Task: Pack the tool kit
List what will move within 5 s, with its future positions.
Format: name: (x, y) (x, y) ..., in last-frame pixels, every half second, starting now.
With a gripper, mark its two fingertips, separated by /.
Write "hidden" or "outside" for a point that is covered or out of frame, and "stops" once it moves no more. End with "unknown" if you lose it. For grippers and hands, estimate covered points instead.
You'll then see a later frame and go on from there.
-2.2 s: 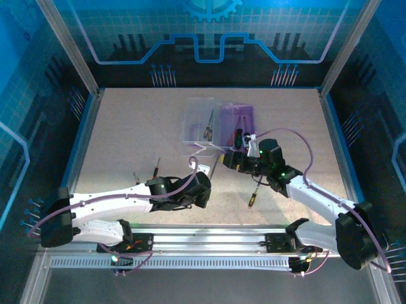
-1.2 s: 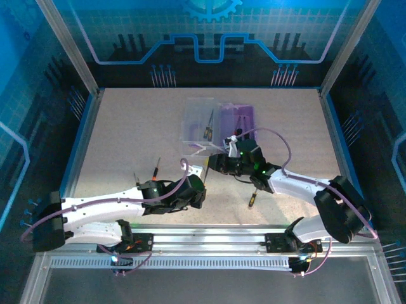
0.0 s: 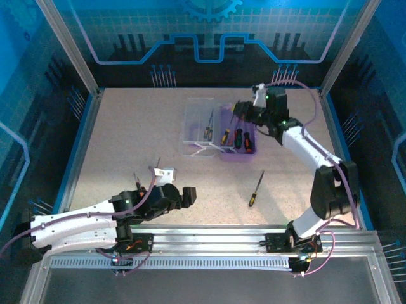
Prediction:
yellow and black screwdriver: (230, 125) (224, 124) (220, 125) (218, 127) stops
yellow and black screwdriver: (256, 190) (256, 190) (256, 190) (256, 190) (256, 190) (256, 190) (256, 190) (256, 190) (257, 191) (254, 189) (238, 181)
robot's left gripper: (170, 188)/(192, 190) (165, 190)/(187, 190) (165, 190)/(187, 191) (165, 191)/(188, 190) (167, 191)/(190, 191) (206, 187)/(224, 192) (243, 203)/(256, 209) (244, 199)/(254, 204) (246, 199)/(252, 203) (246, 199)/(248, 201) (224, 196)/(227, 197)
robot's right gripper: (232, 109)/(232, 109) (225, 110)/(225, 111) (218, 112)/(219, 112) (217, 111)/(221, 114) (222, 107)/(226, 110) (246, 139)/(254, 143) (268, 140)/(280, 147) (270, 142)/(281, 149) (268, 142)/(279, 149) (270, 142)/(280, 149) (266, 143)/(275, 150)

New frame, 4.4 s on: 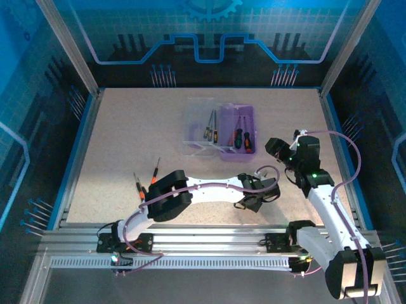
yellow and black screwdriver: (257, 190) (241, 183) (225, 175) (210, 172) (203, 172) (199, 172) (199, 173) (203, 170) (205, 168) (205, 166) (214, 145)
robot's left gripper: (247, 199)/(249, 201) (229, 198)/(231, 199) (214, 194)/(216, 195) (207, 187)/(209, 188) (195, 186)/(197, 186) (193, 187)/(196, 187) (197, 188)/(199, 188) (201, 188)/(203, 189) (201, 186)/(204, 186) (201, 185)/(203, 186) (188, 182)/(202, 183)
robot's right gripper: (269, 142)/(279, 149) (268, 142)/(278, 149) (250, 136)/(260, 142) (231, 122)/(241, 126) (223, 125)/(234, 128) (220, 127)/(231, 130) (217, 127)/(227, 129) (212, 137)/(221, 139) (204, 151)/(210, 152) (204, 153)/(204, 153) (213, 130)/(213, 130)

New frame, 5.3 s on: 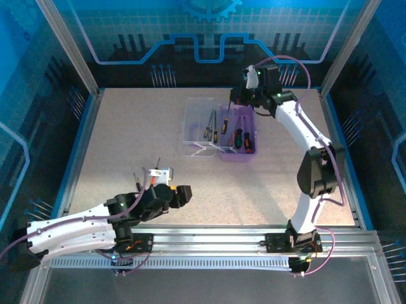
yellow and black screwdriver: (227, 117) (225, 126) (225, 128) (224, 129) stops
small orange and black screwdriver: (155, 174) (155, 174) (155, 174) (155, 174) (155, 174) (155, 174) hidden (155, 174) (156, 174) (163, 170) (175, 159)
robot's left gripper: (175, 187)/(189, 188) (169, 189)/(183, 188) (168, 189)/(182, 188) (167, 190)/(182, 188) (158, 190)/(177, 187) (144, 186)/(154, 180) (151, 174)/(160, 171) (150, 174)/(160, 171) (153, 176)/(156, 175) (164, 174)/(165, 173) (173, 169)/(174, 169)
robot's right gripper: (229, 96)/(230, 96) (225, 109)/(225, 109) (224, 111)/(225, 111) (223, 113)/(226, 114) (228, 110)/(232, 112) (226, 139)/(231, 140) (232, 137)/(238, 138) (234, 136)/(240, 136) (234, 136)/(240, 137) (234, 136)/(240, 137) (227, 139)/(234, 140)

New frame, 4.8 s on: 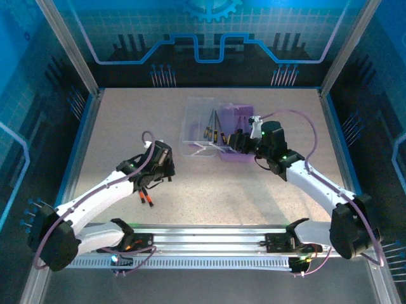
small orange and black screwdriver: (169, 166) (185, 149) (200, 131) (208, 125) (209, 126) stops
robot's left gripper: (168, 166)/(169, 166) (187, 148)/(188, 148) (210, 122)/(211, 122) (208, 126)/(210, 126) (207, 124)/(215, 124) (170, 136)/(188, 135) (140, 183)/(159, 175) (141, 199)/(152, 193) (148, 203)/(156, 199) (148, 205)/(155, 201) (149, 205)/(155, 203)
robot's right gripper: (229, 138)/(236, 138) (230, 141)/(237, 141) (245, 147)/(253, 149) (244, 145)/(252, 147) (243, 147)/(251, 149) (235, 149)/(244, 150) (206, 158)/(217, 152) (214, 156)/(225, 150) stops

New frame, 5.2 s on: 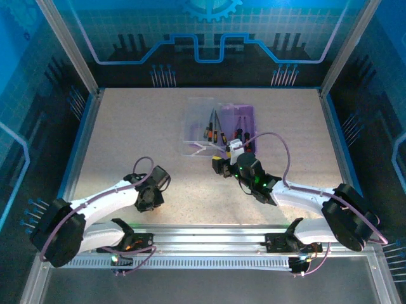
robot's left gripper: (150, 204)/(154, 203) (152, 203)/(154, 202) (165, 193)/(166, 193) (163, 188)/(165, 188) (171, 162)/(173, 162) (197, 140)/(199, 140) (204, 134)/(205, 134) (204, 135)/(205, 135) (203, 135)/(208, 136) (200, 131)/(207, 133) (148, 158)/(172, 154)
robot's right gripper: (215, 157)/(226, 153) (215, 157)/(226, 153) (215, 157)/(227, 153) (215, 157)/(227, 153) (219, 154)/(232, 152) (236, 152)/(249, 153) (236, 152)/(249, 154) (236, 152)/(249, 154) (236, 152)/(249, 154) (236, 152)/(249, 154) (224, 157)/(236, 156)

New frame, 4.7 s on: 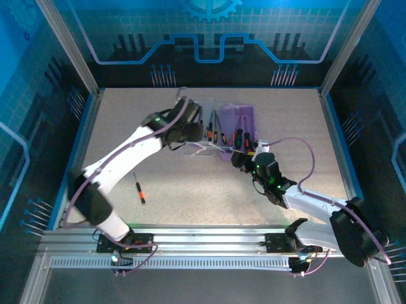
robot's left gripper: (185, 131)/(197, 132) (134, 173)/(157, 165) (128, 191)/(140, 184) (132, 195)/(142, 188) (137, 196)/(145, 190) (139, 194)/(142, 192) (148, 186)/(149, 185) (176, 145)/(178, 144) (202, 129)/(204, 129) stops
robot's right gripper: (236, 152)/(248, 153) (217, 159)/(229, 157) (217, 159)/(229, 157) (217, 159)/(229, 157) (218, 160)/(230, 157) (219, 157)/(231, 155) (209, 163)/(220, 159) (206, 163)/(216, 158) (218, 157)/(230, 155) stops

